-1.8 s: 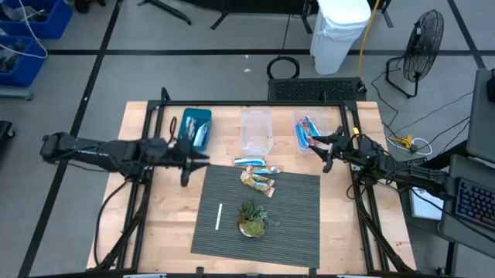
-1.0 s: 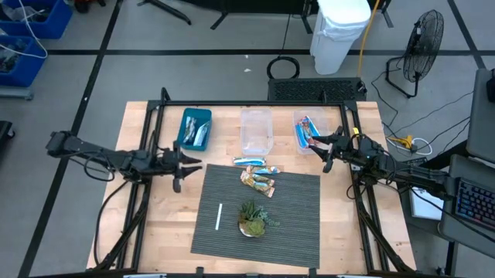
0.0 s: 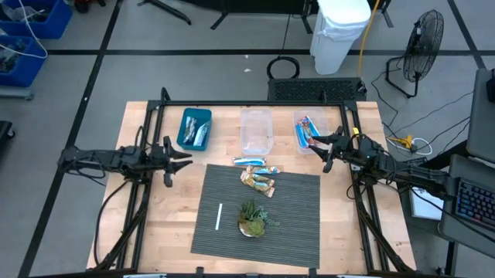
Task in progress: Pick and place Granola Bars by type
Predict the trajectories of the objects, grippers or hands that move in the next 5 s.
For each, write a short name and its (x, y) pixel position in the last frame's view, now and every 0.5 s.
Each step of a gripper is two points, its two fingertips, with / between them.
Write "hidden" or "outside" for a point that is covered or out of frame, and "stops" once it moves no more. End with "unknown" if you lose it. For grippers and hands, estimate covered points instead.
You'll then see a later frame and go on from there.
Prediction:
robot's right gripper: (310, 146)/(313, 139) (310, 146)/(313, 139) (310, 146)/(313, 139) (311, 143)/(314, 136) (313, 140)/(316, 133) (315, 138)/(317, 132) (312, 156)/(310, 149) (306, 173)/(303, 165) (284, 170)/(286, 161) (280, 166)/(284, 160) (276, 167)/(280, 161)

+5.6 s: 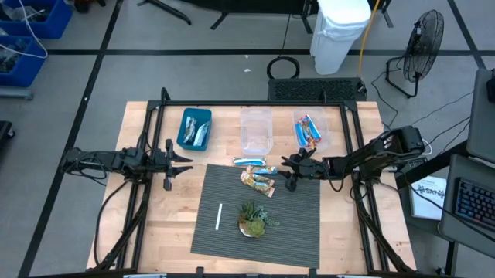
gold and blue granola bar: (262, 170) (259, 171) (259, 171) (258, 172) (256, 172) (255, 173) (257, 186) (262, 208) (256, 154) (264, 120) (259, 130)
robot's right gripper: (277, 169)/(280, 162) (269, 177)/(270, 169) (274, 174)/(279, 168) (272, 173)/(277, 166) (267, 173)/(271, 167) (267, 176)/(267, 176) (272, 179)/(272, 179) (277, 200)/(277, 200) (269, 157)/(269, 157) (271, 124)/(271, 124) (261, 135)/(261, 135)

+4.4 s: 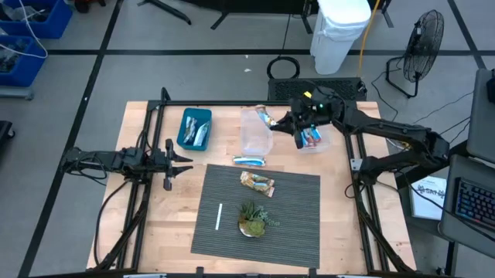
gold and blue granola bar: (265, 117) (260, 128) (256, 133) (257, 136) stops
robot's right gripper: (272, 125)/(272, 125) (262, 133)/(262, 133) (258, 138)/(258, 138) (258, 134)/(259, 132) (251, 137)/(252, 131) (265, 163)/(266, 155) (271, 170)/(272, 162) (271, 181)/(272, 172) (270, 182)/(271, 174) (268, 184)/(269, 178) (267, 181)/(267, 180)

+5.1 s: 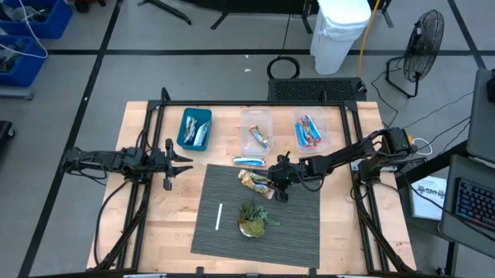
gold and blue granola bar: (255, 178) (253, 173) (255, 170) (256, 165) (258, 149) (260, 134) (259, 127) stops
robot's right gripper: (267, 180)/(267, 180) (266, 177)/(266, 177) (269, 175)/(269, 175) (272, 172)/(272, 172) (268, 166)/(268, 166) (272, 146)/(272, 146) (269, 133)/(269, 133) (272, 126)/(272, 126) (268, 127)/(268, 127) (269, 126)/(269, 126) (267, 133)/(267, 133)

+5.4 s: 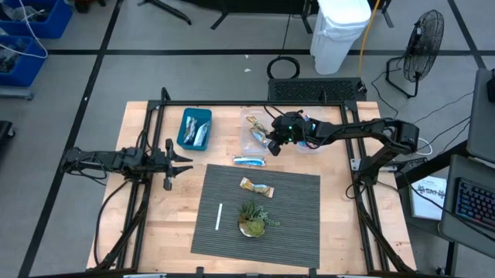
gold and blue granola bar: (258, 126) (256, 125) (254, 126) (247, 137) stops
gold and blue granola bar: (257, 188) (257, 188) (257, 188) (257, 188) (257, 188) (257, 188) (257, 188) (256, 187) (255, 185) (254, 184) (257, 177)
robot's right gripper: (266, 133)/(266, 133) (266, 132)/(266, 132) (264, 131)/(264, 130) (262, 132)/(265, 129) (254, 169)/(253, 164) (269, 186)/(269, 180) (270, 189)/(271, 182) (268, 193)/(268, 186) (266, 193)/(266, 186) (267, 188)/(267, 188) (270, 181)/(270, 181)

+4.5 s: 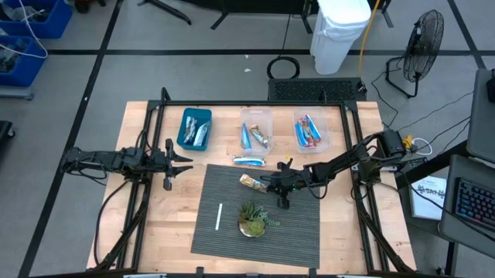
gold and blue granola bar: (254, 184) (257, 177) (259, 168) (260, 146) (258, 125) (255, 119) (258, 124) (257, 124) (256, 127) (252, 135) (251, 136)
robot's right gripper: (267, 188)/(267, 188) (270, 181)/(270, 181) (273, 173)/(273, 173) (274, 154)/(274, 154) (272, 134)/(272, 134) (267, 127)/(267, 127) (268, 129)/(268, 129) (267, 131)/(267, 131) (266, 131)/(266, 131) (263, 130)/(264, 128) (254, 158)/(253, 155)

